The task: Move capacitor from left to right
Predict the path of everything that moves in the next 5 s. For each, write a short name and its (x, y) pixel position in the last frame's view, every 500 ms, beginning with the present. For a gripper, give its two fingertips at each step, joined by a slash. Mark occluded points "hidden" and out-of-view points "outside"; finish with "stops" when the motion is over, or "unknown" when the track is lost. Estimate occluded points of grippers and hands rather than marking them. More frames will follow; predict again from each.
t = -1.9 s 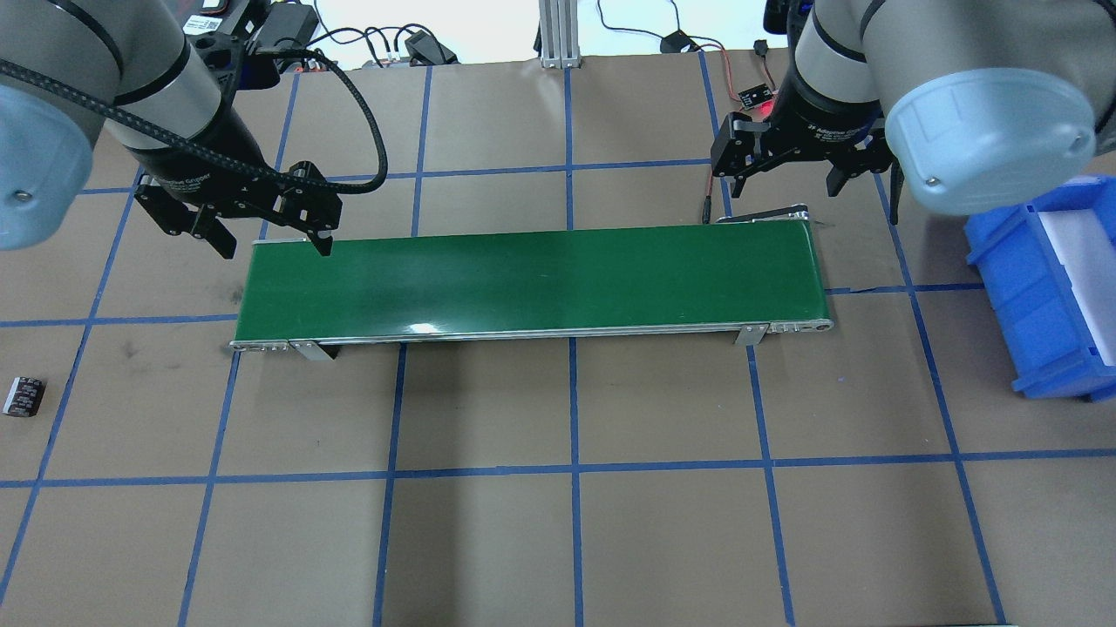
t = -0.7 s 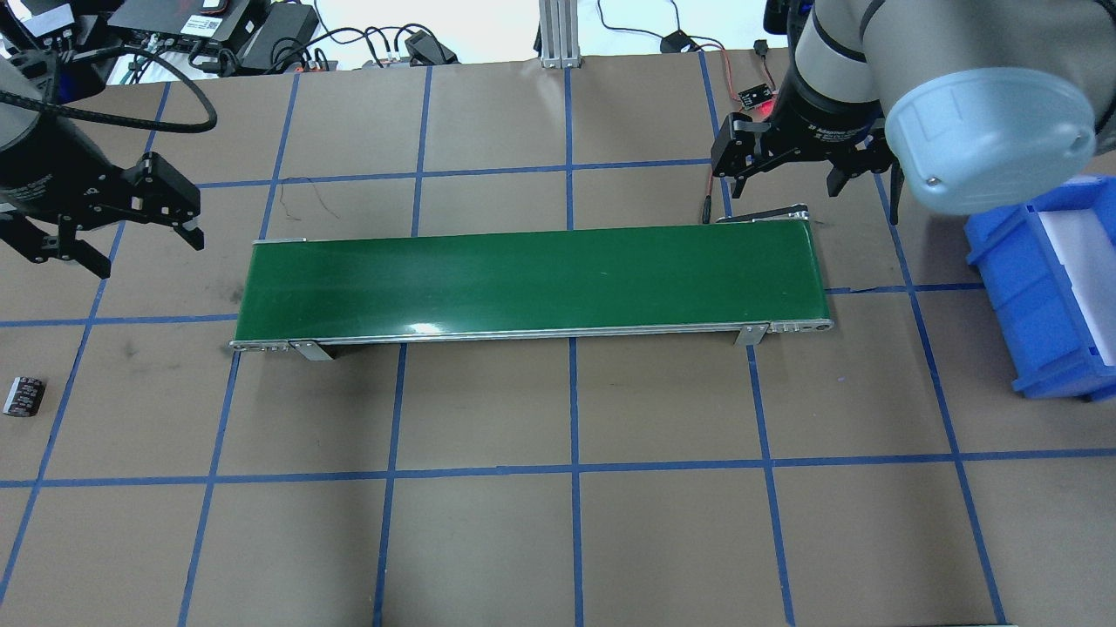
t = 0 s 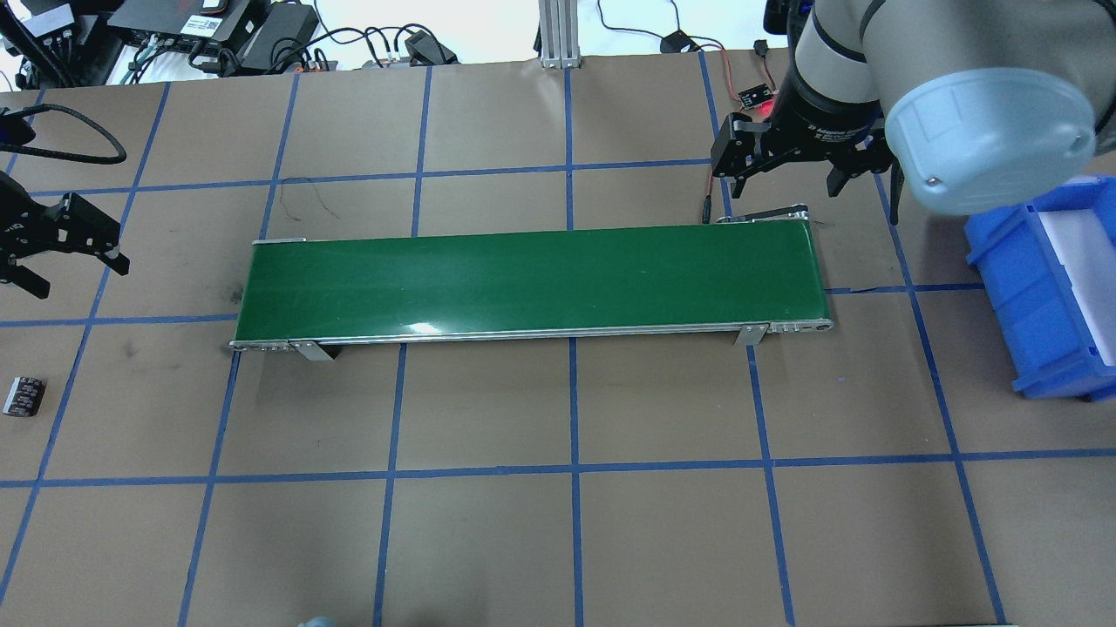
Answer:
robot's left gripper: (48, 292)/(122, 270) (40, 331)/(107, 317) (11, 364)/(74, 347) outside/(40, 368) outside/(33, 370) outside/(39, 375) outside/(46, 377) outside/(49, 380) outside/(55, 387) outside/(50, 398) outside/(49, 399)

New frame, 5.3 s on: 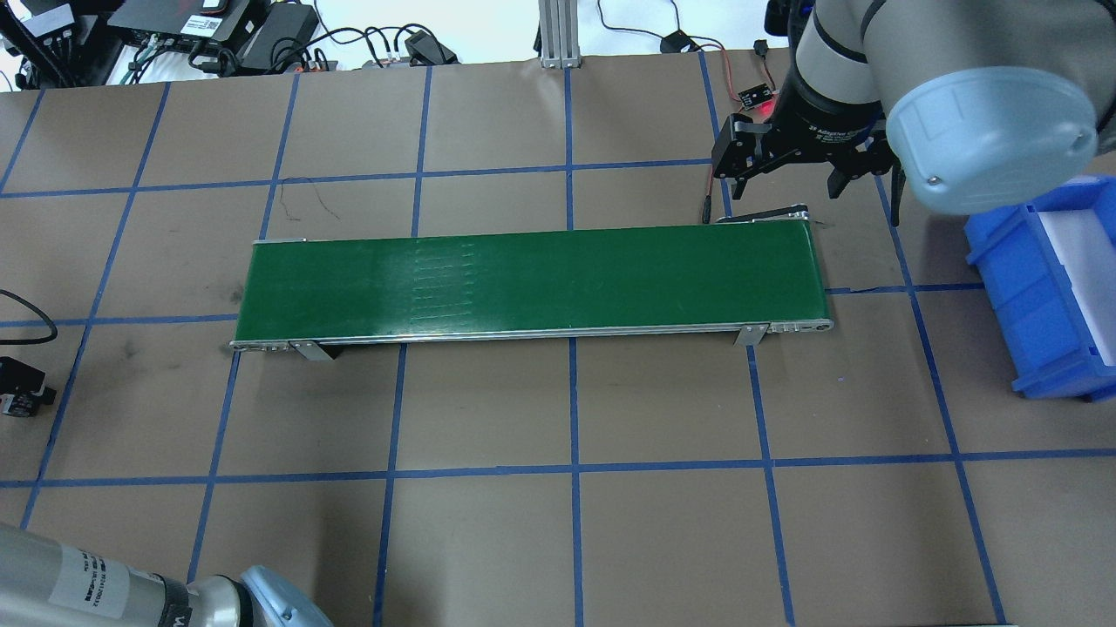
black cylindrical capacitor: (24, 397) (24, 397) (20, 396) (24, 381) (42, 352) (161, 306) (236, 284) (295, 268) (302, 268) (305, 261) (318, 263)
robot's left gripper: outside/(49, 398) (3, 404)/(45, 398) (15, 405)/(36, 402) outside/(12, 396) (33, 360)/(59, 354) (154, 309)/(180, 302) (254, 282)/(279, 278) (287, 272)/(310, 273) (293, 272)/(315, 274) (294, 264)/(317, 264) (295, 266)/(318, 264)

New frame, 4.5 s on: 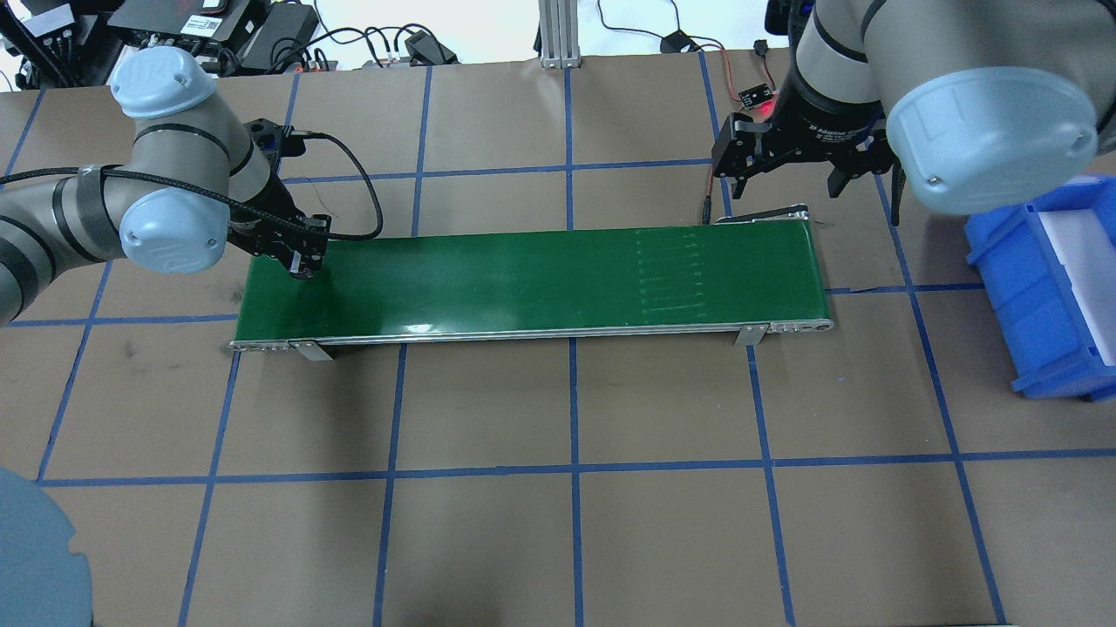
black cylindrical capacitor: (303, 261) (317, 263) (330, 264) (354, 264) (382, 262) (408, 261) (431, 259) (455, 257) (482, 257) (509, 256) (535, 255)
robot's left gripper: (294, 264)/(317, 264) (295, 266)/(318, 264) (274, 268)/(333, 263) (241, 213)/(311, 202) (190, 188)/(270, 181) (184, 211)/(267, 204) (228, 226)/(310, 221) (240, 239)/(324, 235) (233, 240)/(319, 237) (228, 241)/(314, 238) (224, 240)/(311, 234)
robot's right gripper: (738, 191)/(827, 190) (739, 191)/(828, 191) (740, 191)/(829, 191) (741, 191)/(829, 190) (741, 194)/(827, 187) (754, 209)/(835, 204) (760, 223)/(833, 221) (754, 226)/(822, 226) (750, 229)/(816, 230) (739, 233)/(802, 237) (729, 242)/(791, 247)

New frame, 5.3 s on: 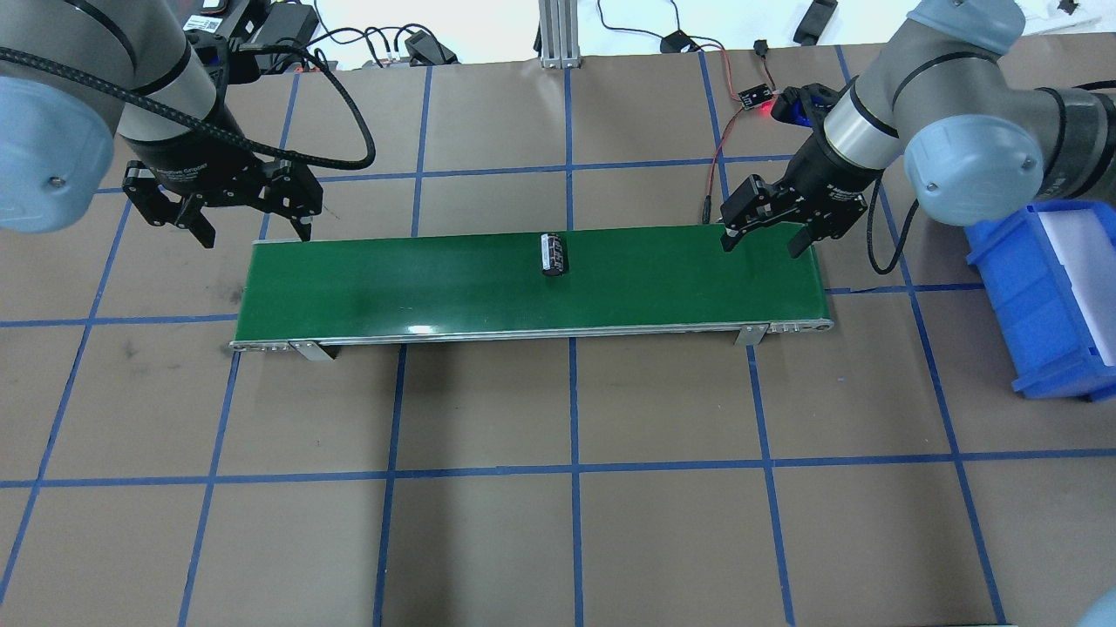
black cylindrical capacitor: (553, 254) (581, 253) (605, 251) (631, 251) (657, 249) (683, 248) (709, 247) (737, 248) (752, 254) (830, 227) (909, 199)
robot's left gripper: (216, 241)/(304, 234) (219, 239)/(307, 233) (249, 239)/(332, 232) (266, 237)/(348, 227) stops
robot's right gripper: (727, 245)/(788, 251) (727, 248)/(787, 256) (726, 247)/(785, 255) (722, 243)/(781, 256) (713, 237)/(771, 254) (711, 231)/(767, 245) (712, 230)/(766, 241) (718, 243)/(763, 251) (735, 277)/(757, 281) (766, 253)/(791, 255) (858, 212)/(885, 212)

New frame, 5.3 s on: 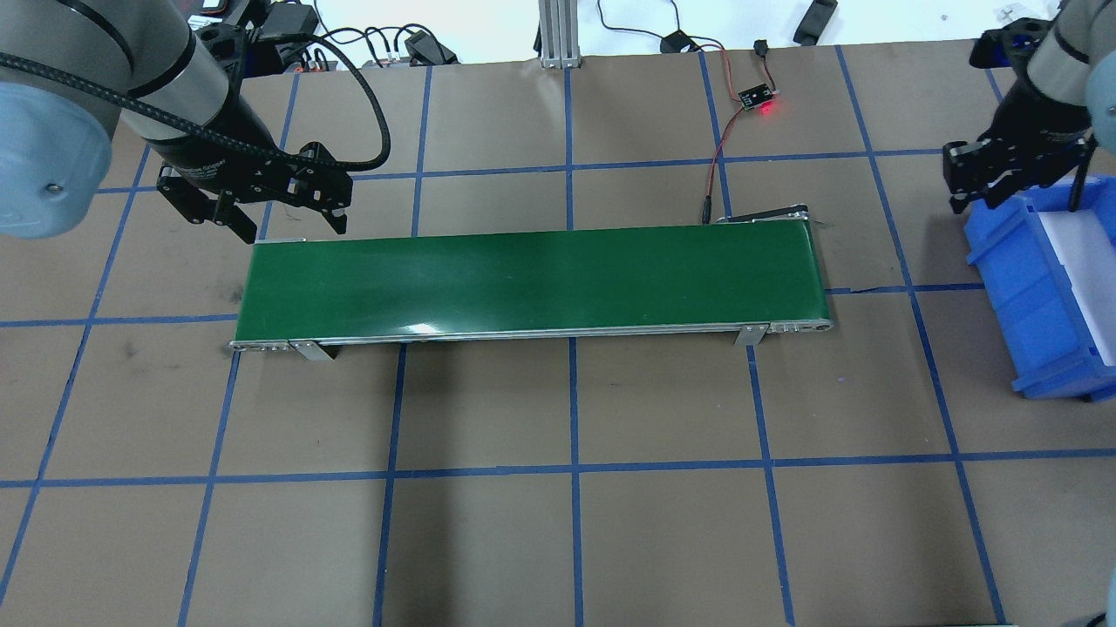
black cylindrical capacitor: (961, 181) (1023, 210) (1085, 239) (1099, 253) (1080, 252) (1068, 243) (1061, 238) stops
robot's right gripper: (962, 207)/(991, 205) (1101, 227)/outside outside (1096, 267)/outside (1073, 266)/(1098, 263) (1076, 258)/(1103, 254) (1087, 222)/outside outside (1089, 153)/outside (959, 137)/(1051, 132) (868, 144)/(957, 143)

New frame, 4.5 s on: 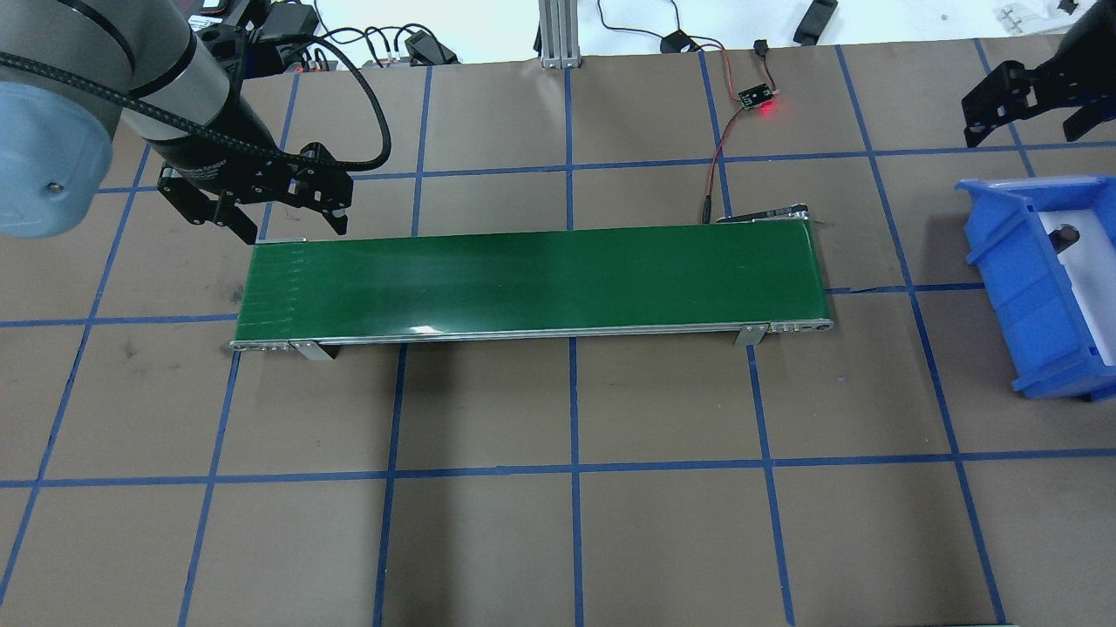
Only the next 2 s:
robot's right gripper: (969, 137)/(1061, 133) (874, 143)/(963, 142) (783, 157)/(872, 158) (748, 168)/(836, 170) (747, 169)/(835, 171)

